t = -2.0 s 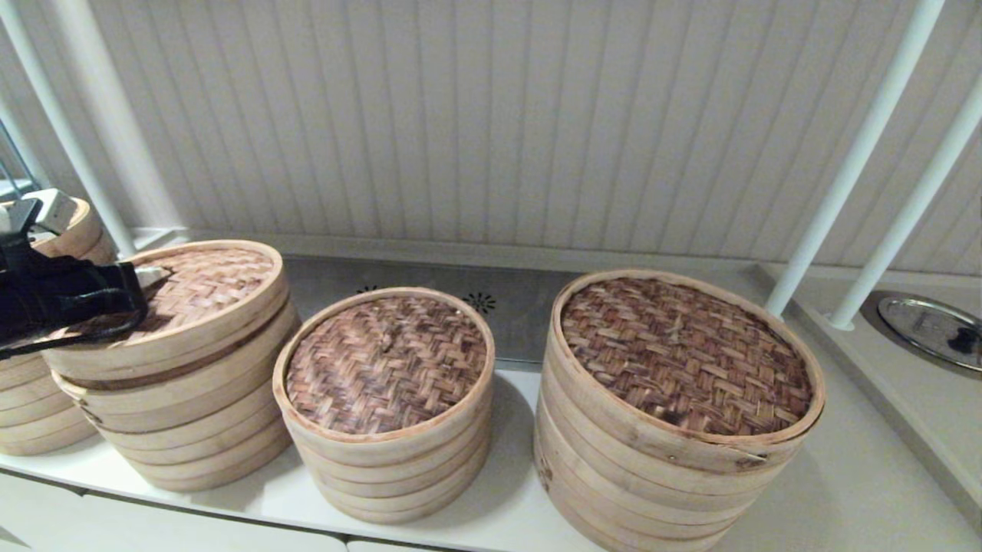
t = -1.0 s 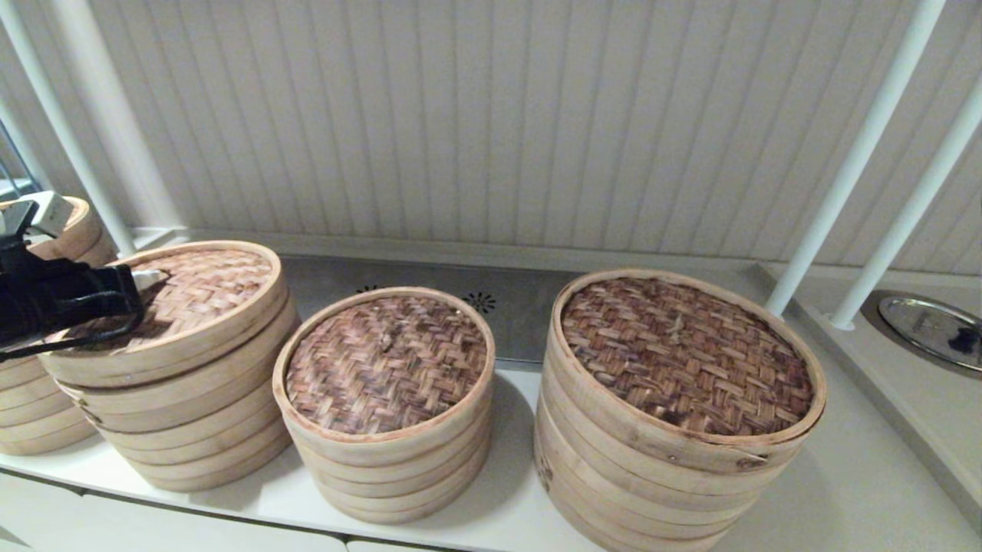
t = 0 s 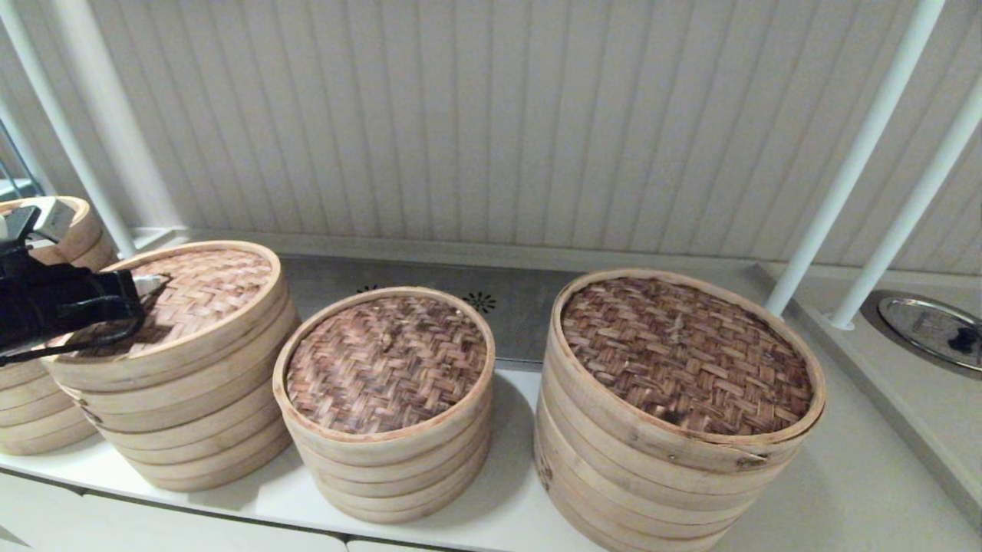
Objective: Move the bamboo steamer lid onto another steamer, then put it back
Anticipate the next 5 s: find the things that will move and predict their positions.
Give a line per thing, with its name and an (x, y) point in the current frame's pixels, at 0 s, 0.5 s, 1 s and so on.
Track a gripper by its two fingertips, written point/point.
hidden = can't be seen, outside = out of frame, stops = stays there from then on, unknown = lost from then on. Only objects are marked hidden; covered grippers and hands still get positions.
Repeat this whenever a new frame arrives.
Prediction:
robot's left gripper: (148, 279)/(154, 279) (112, 258)/(163, 252) (19, 225)/(105, 215) outside outside outside outside outside outside stops

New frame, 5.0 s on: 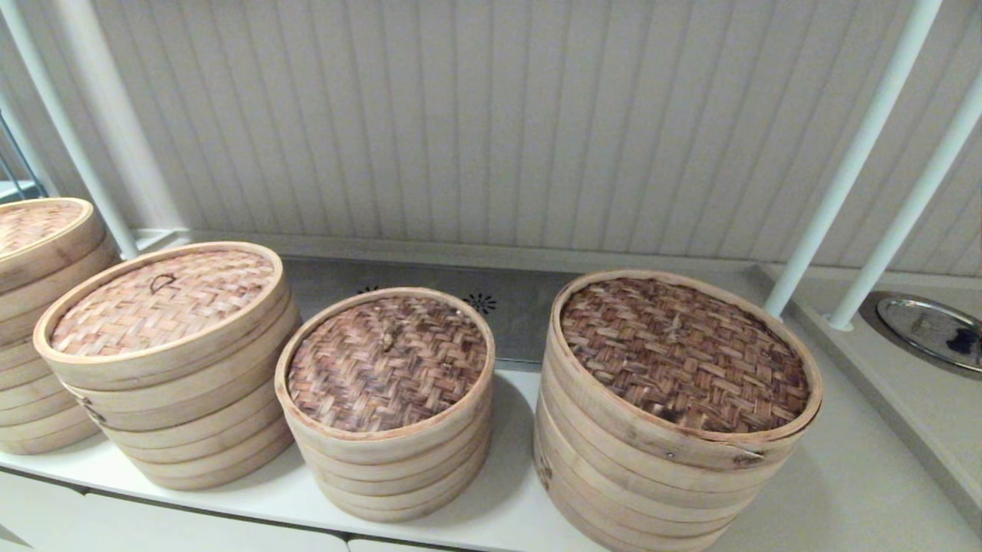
robot's left gripper: outside outside outside outside outside outside outside outside outside (14, 267)/(17, 267) (58, 283)/(116, 280)

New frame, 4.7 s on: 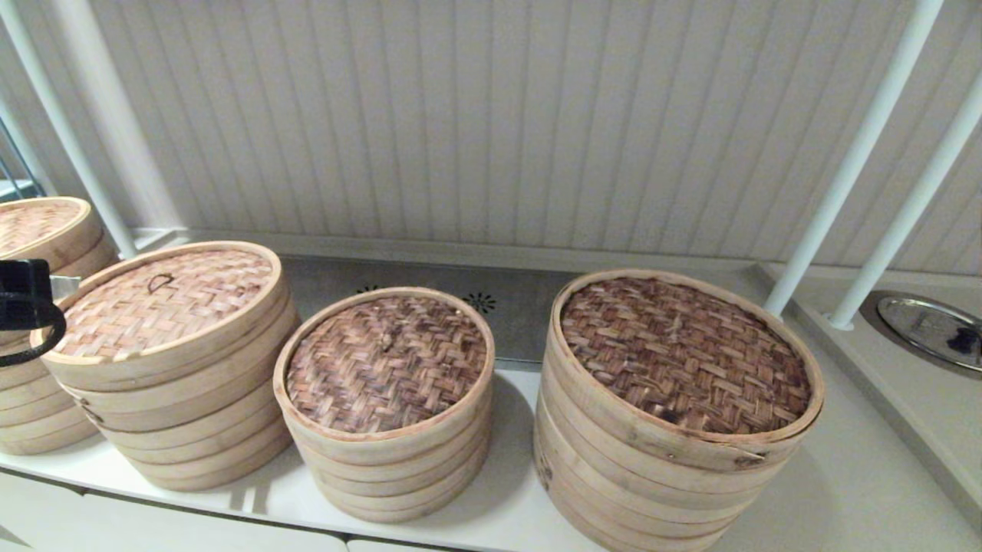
robot's left gripper: (40, 279)/(63, 278) (81, 286)/(143, 282) (95, 269)/(166, 266) (113, 272)/(183, 268) (110, 271)/(184, 272) (115, 281)/(188, 282) (131, 283)/(173, 284) (150, 283)/(152, 283) (147, 275)/(148, 275) (145, 270)/(146, 270) (143, 262)/(145, 262)

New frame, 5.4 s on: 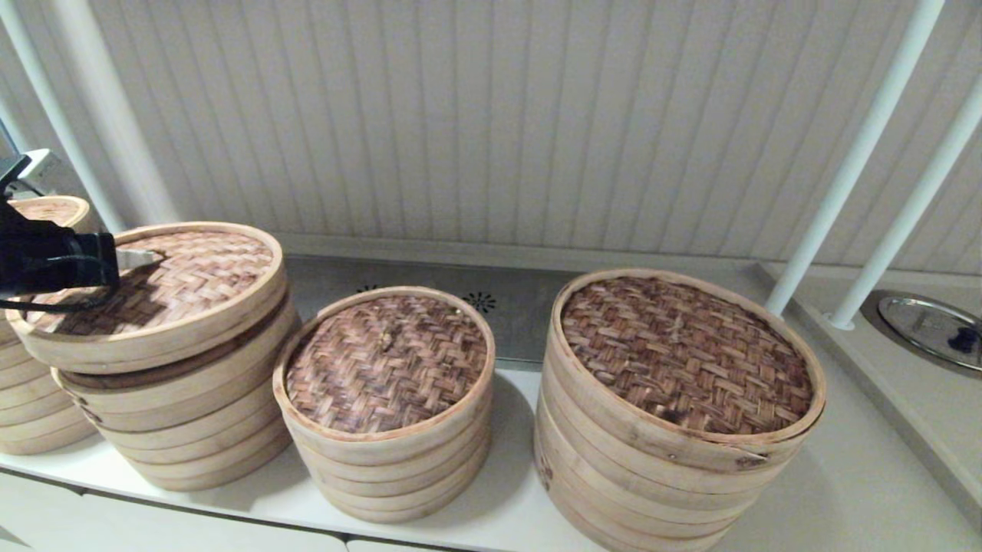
woven bamboo steamer lid: (147, 296) (179, 283) (241, 281) (304, 292) (354, 308) (380, 325) (391, 337) stops
robot's left gripper: (143, 254)/(145, 254) (183, 239)/(184, 239) (247, 236)/(248, 236) (304, 244)/(306, 244) (358, 254)/(360, 254) (375, 283)/(376, 283) (390, 296)/(391, 296) (392, 300)/(394, 300) stops

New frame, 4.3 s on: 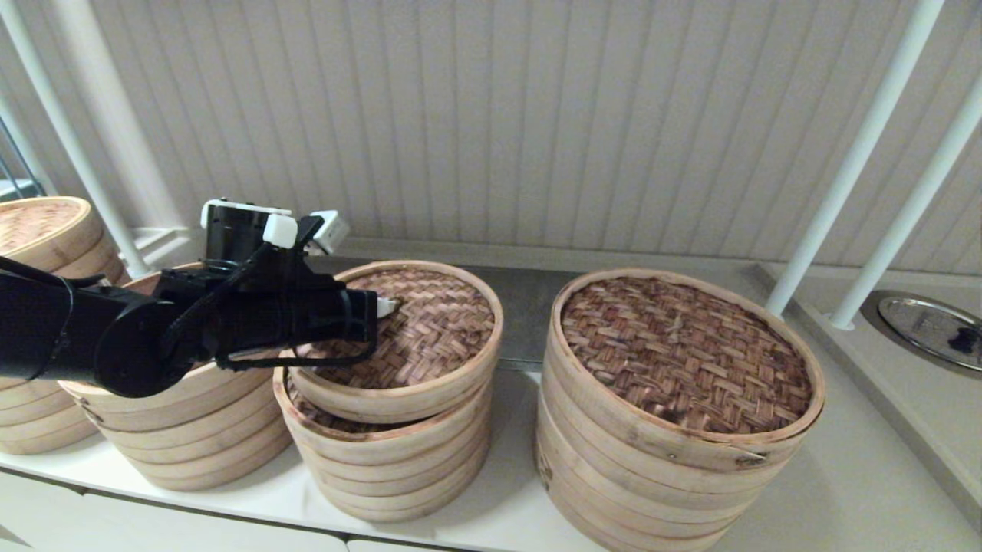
robot's left gripper: (392, 309)/(394, 309) (394, 307)/(395, 307) (399, 307)/(400, 307) (396, 301)/(397, 302) (394, 301)/(396, 301) (388, 305)/(389, 305) (380, 308)/(382, 308) (379, 306)/(381, 306) (379, 306)/(381, 306) (361, 297)/(396, 301) (332, 263)/(382, 269)

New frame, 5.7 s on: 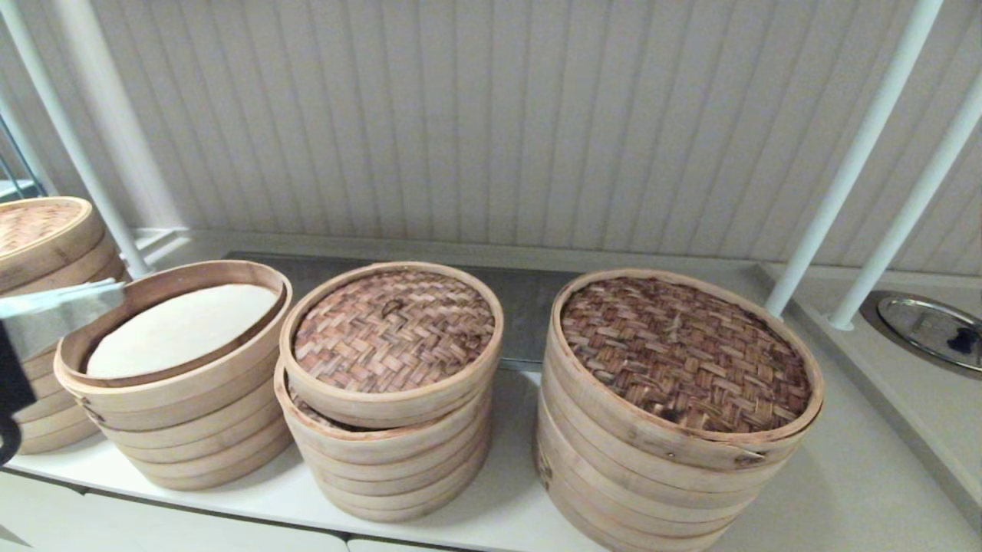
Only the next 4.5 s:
robot's left gripper: (115, 286)/(117, 286) outside outside outside outside outside outside outside outside (196, 229)/(198, 230)

